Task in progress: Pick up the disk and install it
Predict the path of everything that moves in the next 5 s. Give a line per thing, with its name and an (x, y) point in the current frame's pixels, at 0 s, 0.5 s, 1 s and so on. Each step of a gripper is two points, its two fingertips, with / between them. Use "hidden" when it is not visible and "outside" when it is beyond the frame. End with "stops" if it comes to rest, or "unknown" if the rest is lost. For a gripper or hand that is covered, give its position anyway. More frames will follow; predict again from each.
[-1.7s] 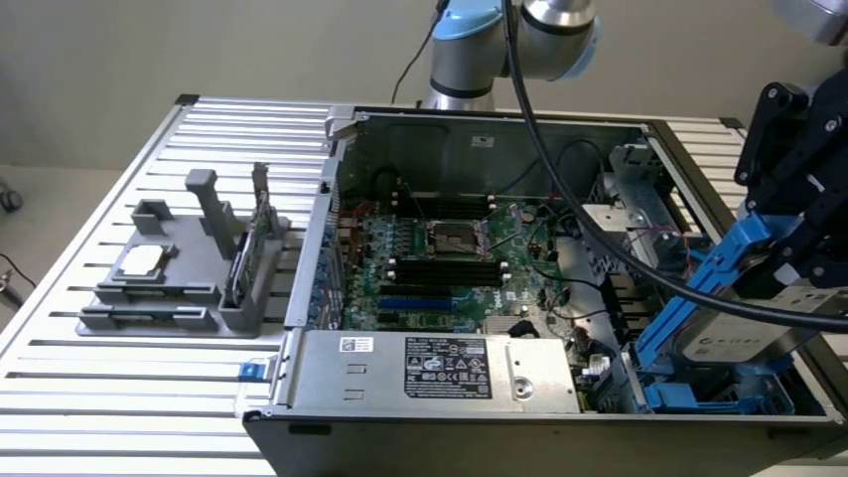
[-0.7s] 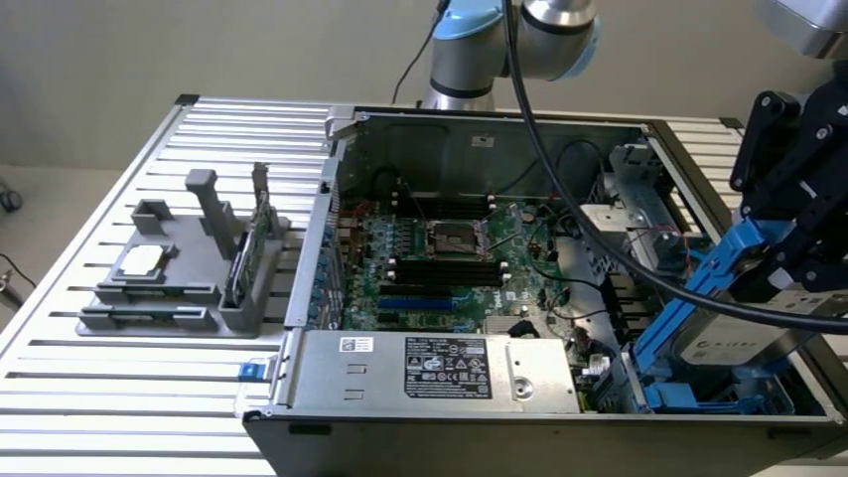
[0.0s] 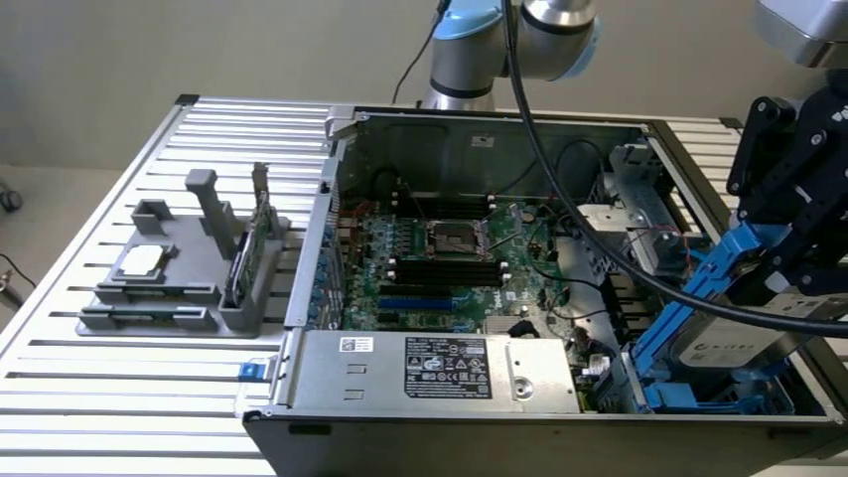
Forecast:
hard disk in blue caddy: (735, 310) (734, 311) (731, 313) (727, 316) (713, 337) (698, 358) (689, 367) (679, 377) stops
gripper: (721, 276)/(737, 304) (719, 276)/(735, 304) (717, 277)/(733, 305) (714, 280)/(729, 308) (711, 283)/(727, 311) (707, 281)/(727, 318) (705, 283)/(725, 320) (707, 280)/(727, 316) stops

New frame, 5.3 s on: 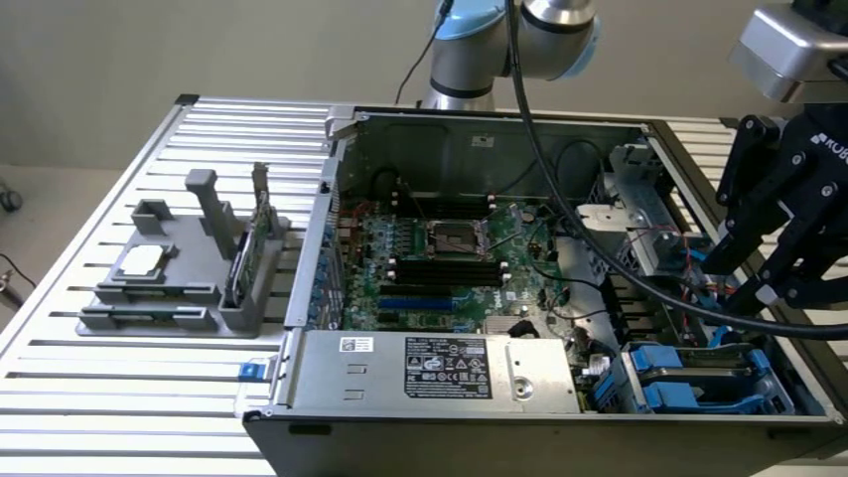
gripper: (711, 279)/(731, 315) (711, 279)/(731, 315) (713, 284)/(728, 310) (714, 296)/(719, 306) (710, 306)/(712, 310) (704, 313)/(706, 317) (698, 320)/(700, 324) (692, 327)/(694, 331) (688, 334)/(689, 337) (683, 340)/(685, 344) (677, 347)/(679, 350)

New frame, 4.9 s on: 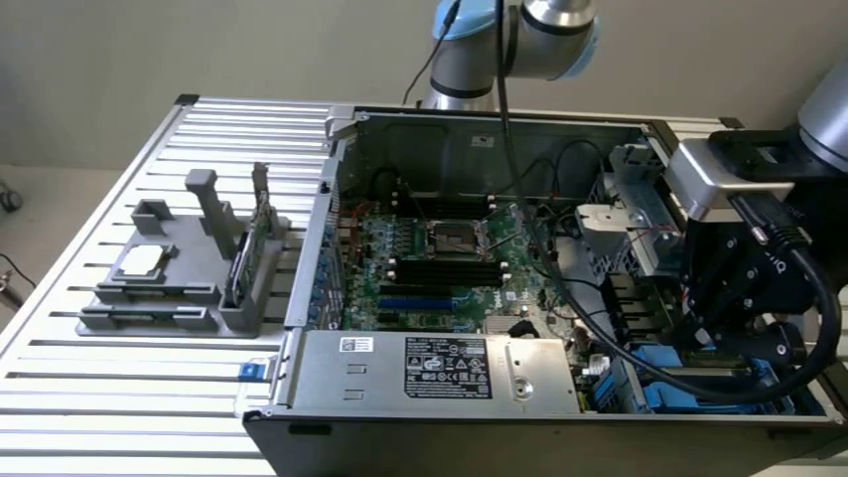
gripper: (678, 345)/(680, 349) (672, 352)/(674, 355) (669, 354)/(671, 358) (666, 355)/(668, 358) (665, 356)/(667, 359) (664, 356)/(666, 360) (664, 357)/(665, 361) (663, 358)/(664, 362) (662, 359)/(664, 362) (663, 358)/(664, 362) (668, 352)/(670, 356)

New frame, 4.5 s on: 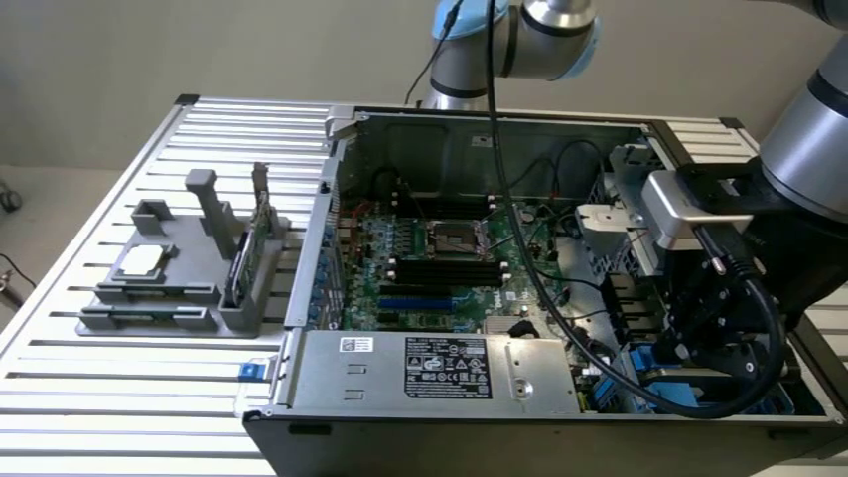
gripper: (663, 358)/(664, 362) (668, 352)/(670, 356) (674, 346)/(676, 350) (681, 339)/(683, 342) (689, 330)/(691, 335) (692, 314)/(703, 337) (693, 298)/(715, 339) (693, 295)/(715, 335) stops

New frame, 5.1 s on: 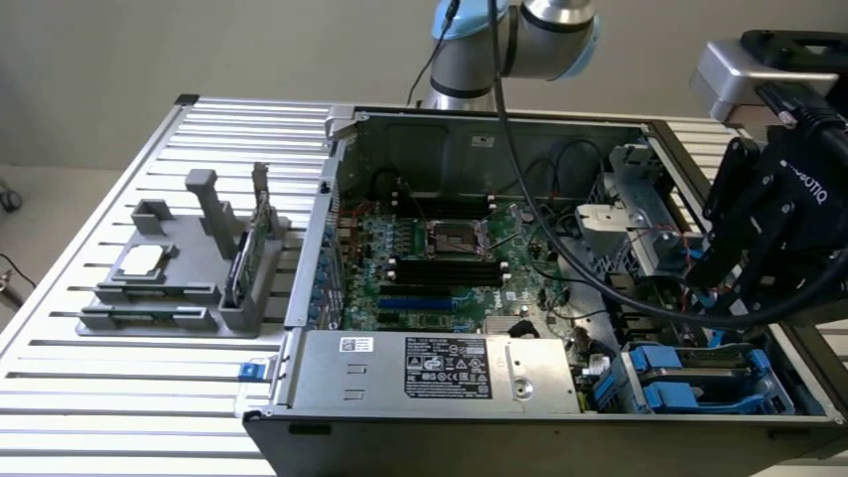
gripper: (697, 290)/(712, 329) (697, 290)/(710, 328) (698, 289)/(708, 327) (700, 289)/(705, 326) (701, 290)/(702, 324) (701, 294)/(700, 319) (702, 294)/(698, 318) (703, 294)/(697, 317) stops

